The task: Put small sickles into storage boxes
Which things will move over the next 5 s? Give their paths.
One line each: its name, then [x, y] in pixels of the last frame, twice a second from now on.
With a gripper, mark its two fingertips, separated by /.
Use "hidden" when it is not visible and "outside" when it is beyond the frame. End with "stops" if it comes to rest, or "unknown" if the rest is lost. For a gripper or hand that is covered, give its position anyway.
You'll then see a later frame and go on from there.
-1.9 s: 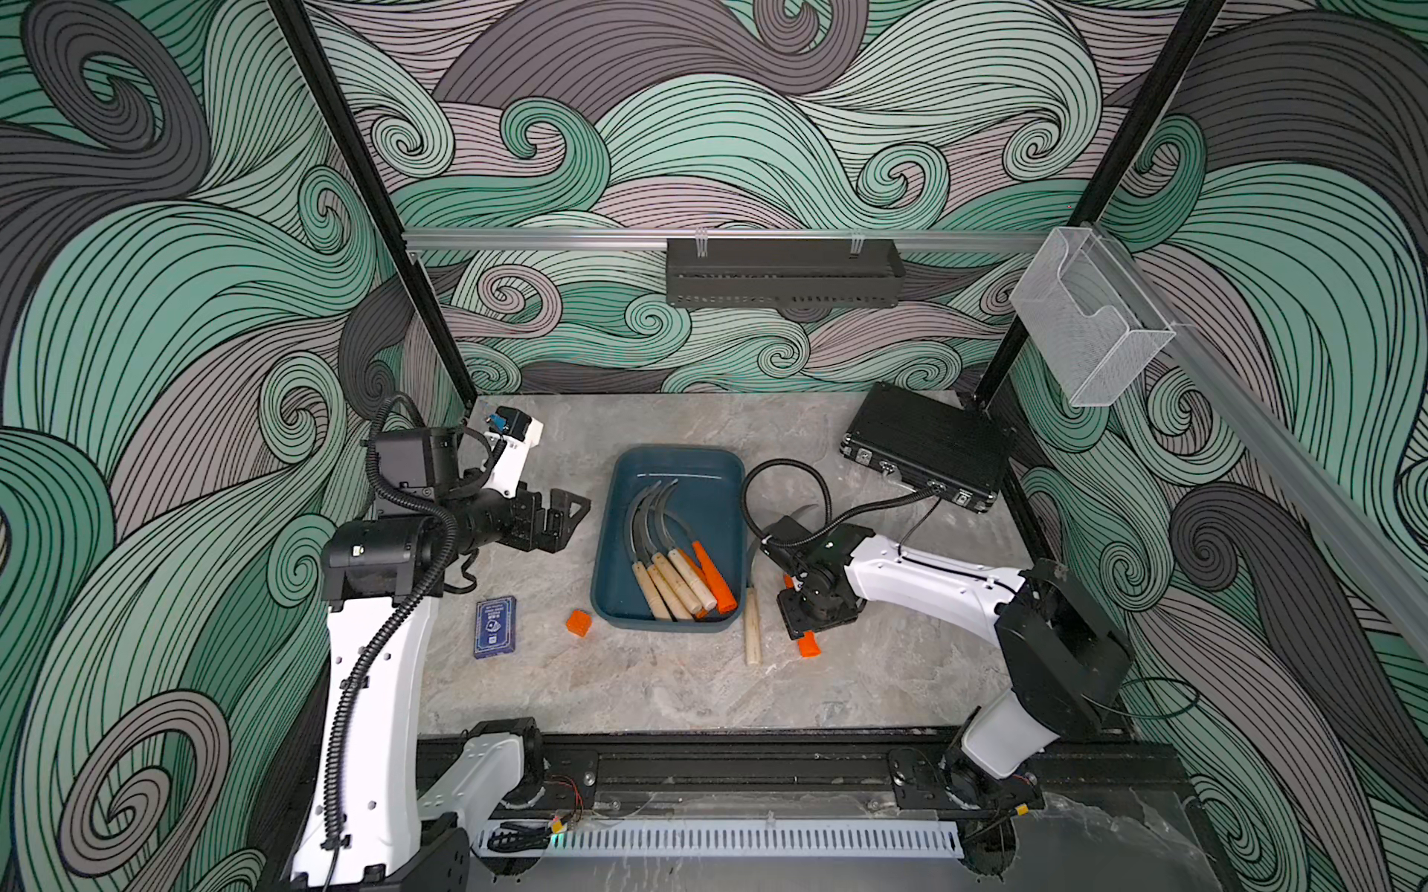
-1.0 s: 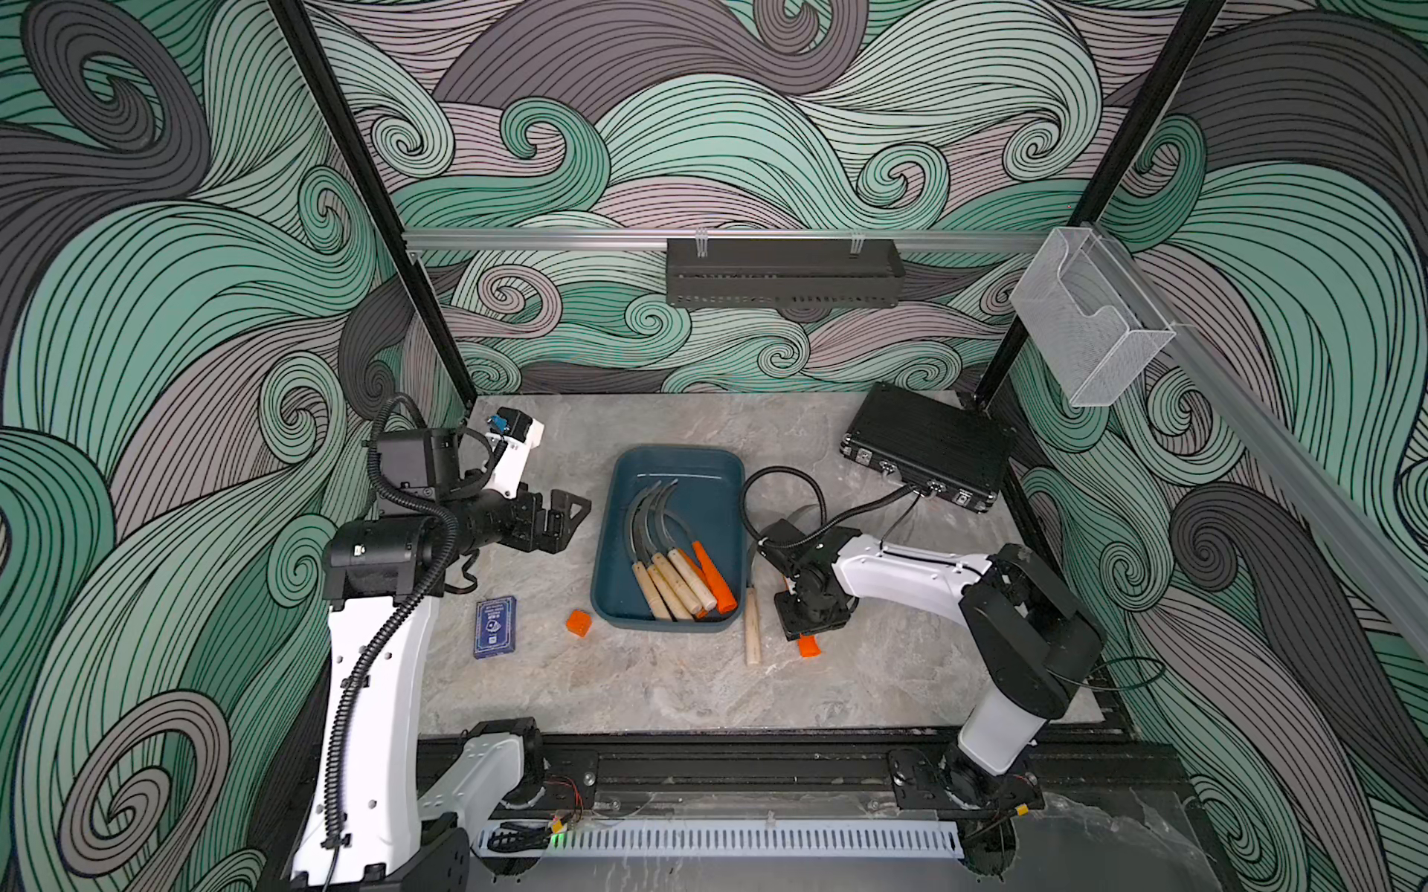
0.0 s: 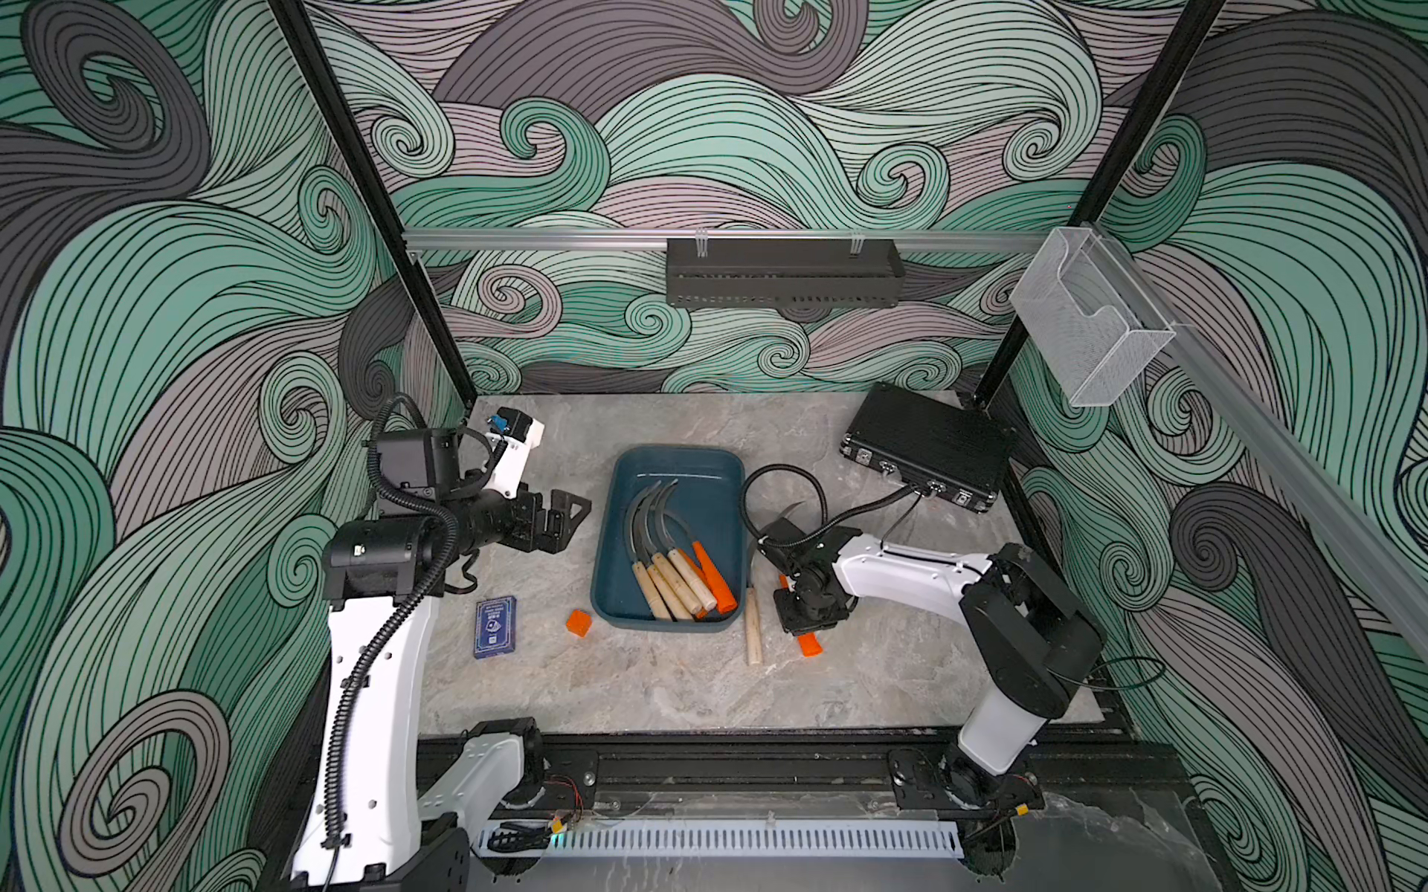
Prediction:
orange-handled sickle: [790, 586] [797, 584] [803, 571] [789, 526] [742, 517] [688, 533] [669, 548] stops
robot's right gripper: [795, 628]/[809, 625] [803, 628]/[817, 625] [810, 613]/[824, 610] [791, 561]/[805, 559] [749, 555]/[762, 552] [688, 573]/[701, 571] [675, 589]/[688, 587] [673, 594]/[685, 592] [671, 596]/[686, 594] [671, 588]/[692, 584] [730, 566]/[752, 560]

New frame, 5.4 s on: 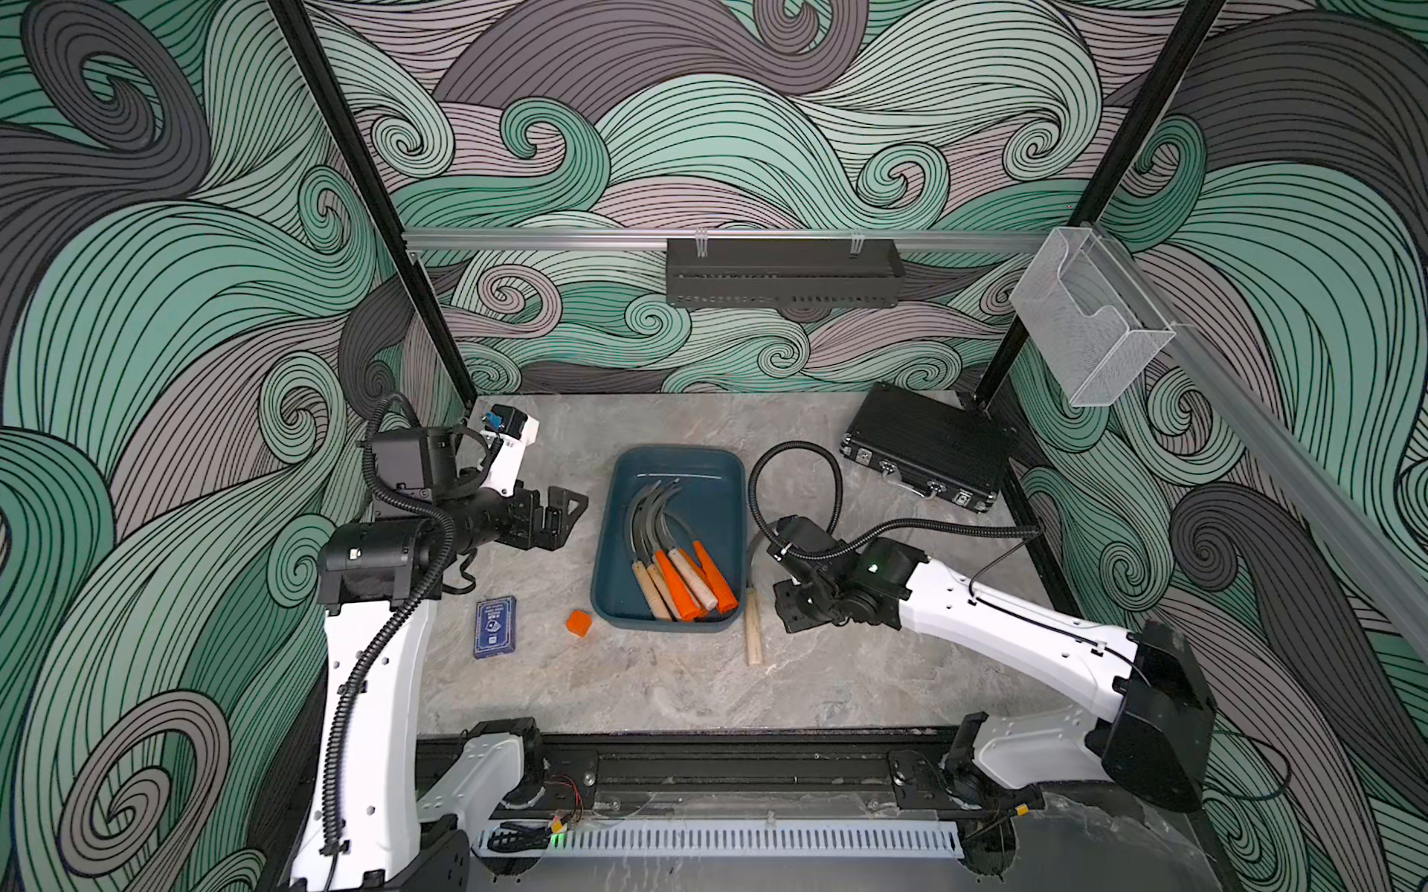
wooden-handled sickle: [754, 595] [754, 595] [754, 595] [754, 595] [754, 595] [754, 595] [754, 595] [765, 591] [783, 574] [790, 547] [788, 512]
robot's right gripper: [778, 610]/[802, 603] [755, 628]/[779, 621] [742, 640]/[766, 632] [742, 643]/[766, 636] [746, 646]/[768, 639] [745, 644]/[765, 638] [750, 641]/[762, 638] [767, 637]/[779, 635] [786, 624]/[798, 622] [794, 591]/[806, 591] [788, 559]/[799, 559]

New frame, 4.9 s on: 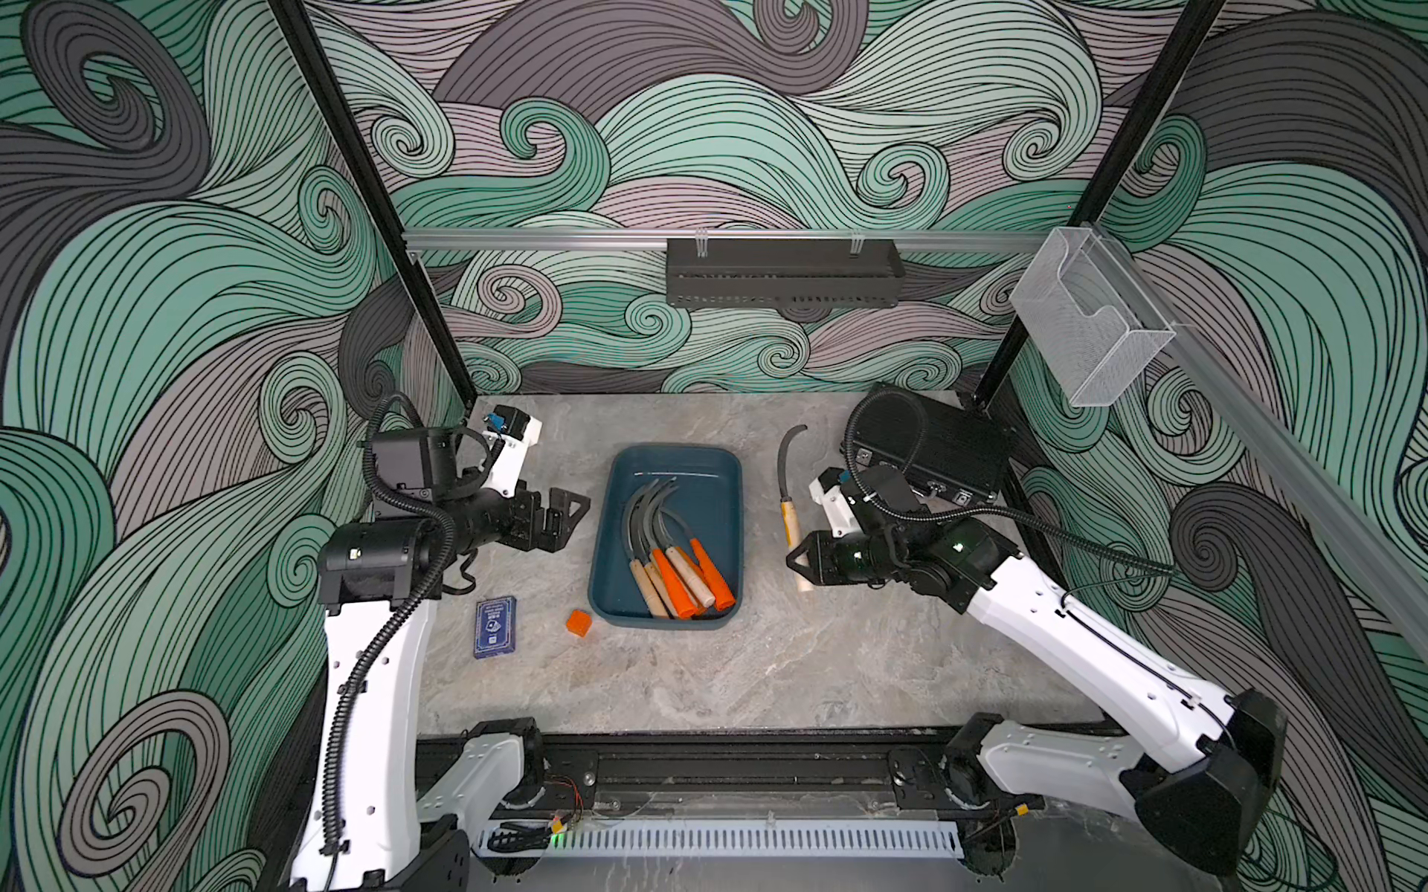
wooden-handled sickle: [790, 513] [783, 506] [755, 514] [707, 534] [681, 546] [651, 544] [636, 546] [634, 550] stops
robot's right gripper: [790, 561]/[801, 561] [783, 555]/[794, 555] [763, 562]/[774, 561] [715, 585]/[725, 582] [692, 598]/[703, 596] [654, 586]/[665, 584] [638, 586]/[649, 584] [639, 592]/[650, 591] [640, 595]/[651, 593] [637, 594]/[652, 592] [637, 586]/[657, 581]

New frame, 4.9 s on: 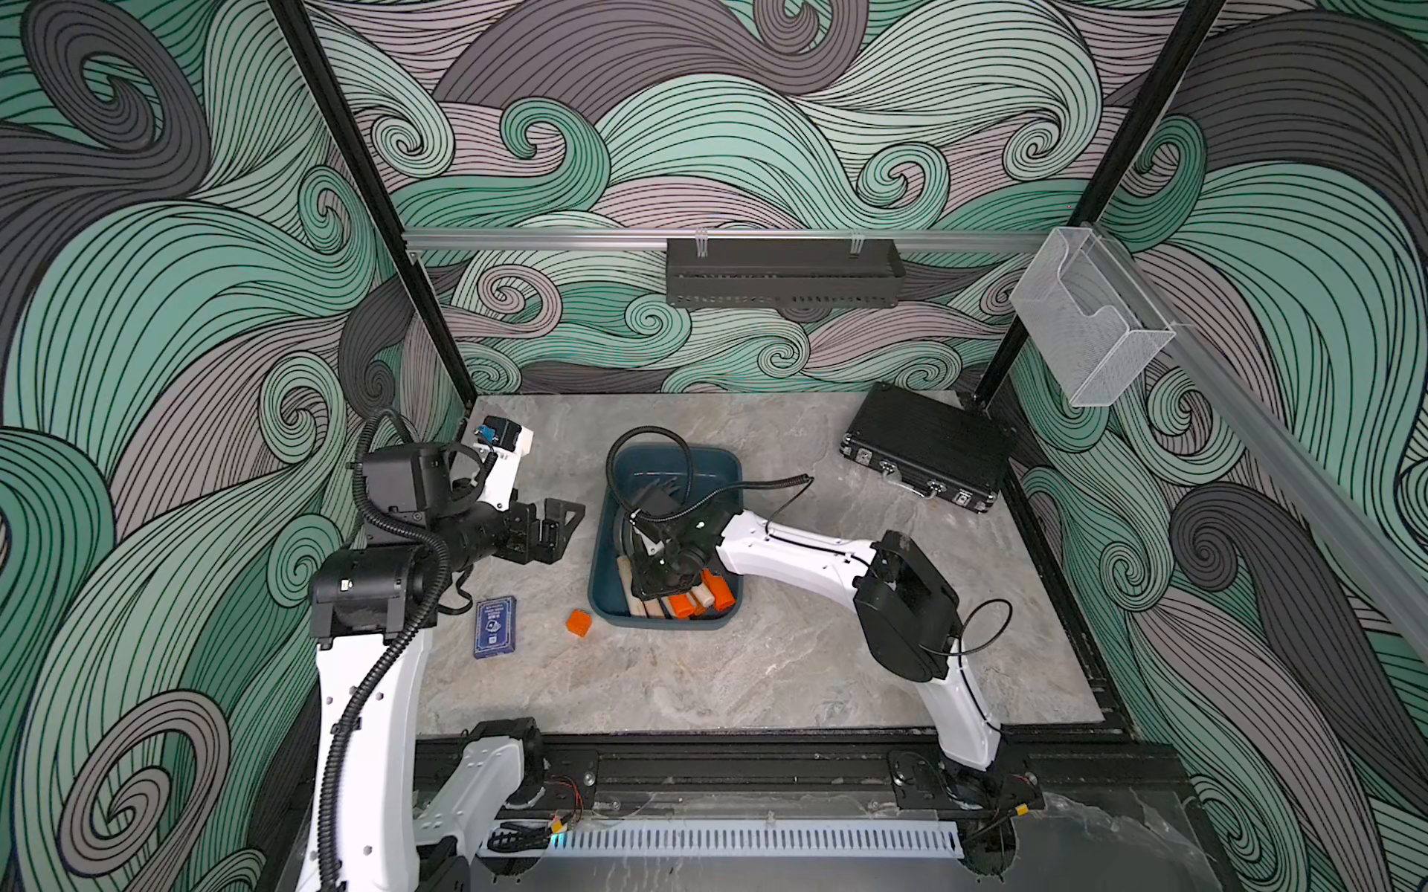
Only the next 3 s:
robot's left gripper: [517, 494]/[580, 509] [475, 475]/[545, 469] [451, 525]/[507, 495] [499, 537]/[550, 520] [523, 529]/[575, 522] stops
robot's right gripper: [634, 591]/[653, 587] [710, 509]/[733, 505] [768, 510]/[817, 487] [833, 532]/[887, 519] [898, 517]/[956, 523] [893, 511]/[946, 515] [888, 505]/[941, 507]

